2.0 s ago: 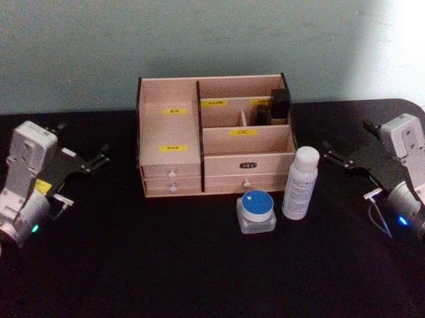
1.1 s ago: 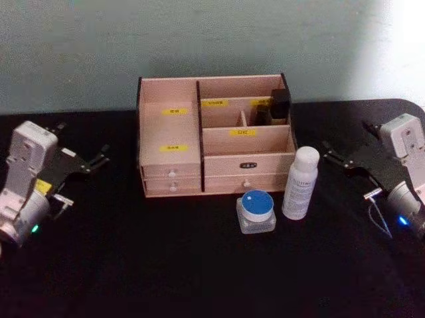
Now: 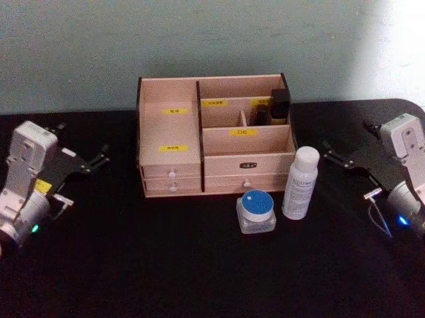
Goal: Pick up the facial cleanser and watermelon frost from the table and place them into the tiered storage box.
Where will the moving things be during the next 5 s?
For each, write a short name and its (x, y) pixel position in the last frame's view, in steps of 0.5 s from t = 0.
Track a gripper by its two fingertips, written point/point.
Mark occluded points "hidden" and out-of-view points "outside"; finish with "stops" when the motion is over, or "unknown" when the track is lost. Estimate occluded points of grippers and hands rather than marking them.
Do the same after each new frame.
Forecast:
white cleanser bottle: (300, 184) (300, 184) (300, 184) (300, 184) (300, 184) (300, 184) (300, 184) (300, 184) (299, 184) (304, 172) (301, 141)
robot's right gripper: (327, 142)/(366, 121) (329, 162)/(367, 139) (327, 194)/(361, 167) (303, 198)/(335, 172) (288, 187)/(320, 163) (280, 183)/(311, 160) (280, 185)/(310, 162) (282, 182)/(306, 164) (285, 179)/(303, 166) (291, 170)/(310, 156) (291, 136)/(309, 123)

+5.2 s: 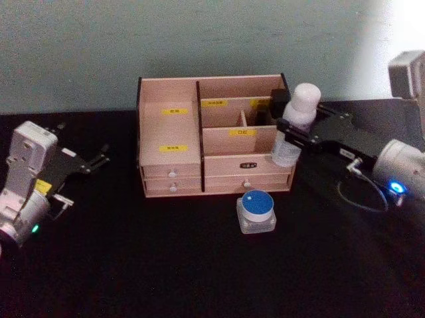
white cleanser bottle: (296, 125) (275, 106) (255, 87) (243, 82) (236, 86) (230, 91) (230, 99) (230, 108) (226, 109) stops
robot's right gripper: (282, 119)/(300, 106) (256, 85)/(275, 73) (239, 72)/(257, 61) (226, 74)/(244, 63) (220, 78)/(238, 67) (216, 85)/(234, 74) (217, 97)/(234, 85) (217, 104)/(234, 93) (216, 105)/(236, 92) (212, 108)/(240, 89) (216, 97)/(246, 76)

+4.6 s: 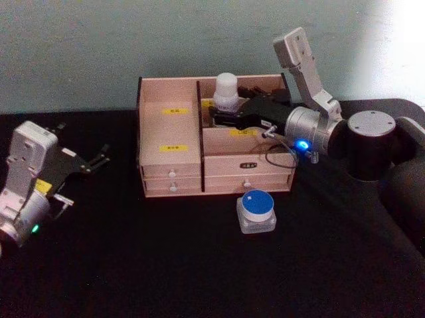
robot's right gripper: (212, 108)/(240, 89) (219, 100)/(248, 78) (233, 151)/(260, 124) (246, 195)/(271, 165) (251, 212)/(274, 180) (251, 217)/(273, 187) (249, 217)/(271, 188) (245, 216)/(267, 187) (245, 215)/(267, 186) (248, 211)/(264, 190) (247, 210)/(263, 189)

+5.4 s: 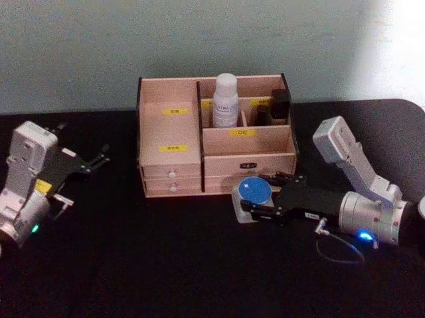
clear jar with blue lid: (253, 200) (238, 168) (216, 136) (192, 115) (177, 112) (172, 120) (172, 123) stops
robot's right gripper: (244, 201)/(260, 178) (229, 169)/(246, 144) (205, 136)/(222, 113) (179, 111)/(197, 89) (162, 109)/(180, 90) (160, 118)/(177, 99) (161, 123)/(178, 104) (160, 123)/(179, 103) (158, 126)/(182, 100) (160, 105)/(185, 77) (212, 62)/(244, 34)

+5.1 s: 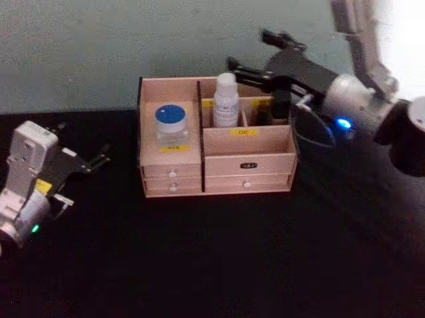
robot's right gripper: (232, 59)/(265, 33) (305, 92)/(343, 75) (318, 127)/(356, 114) (313, 147)/(348, 135) stops

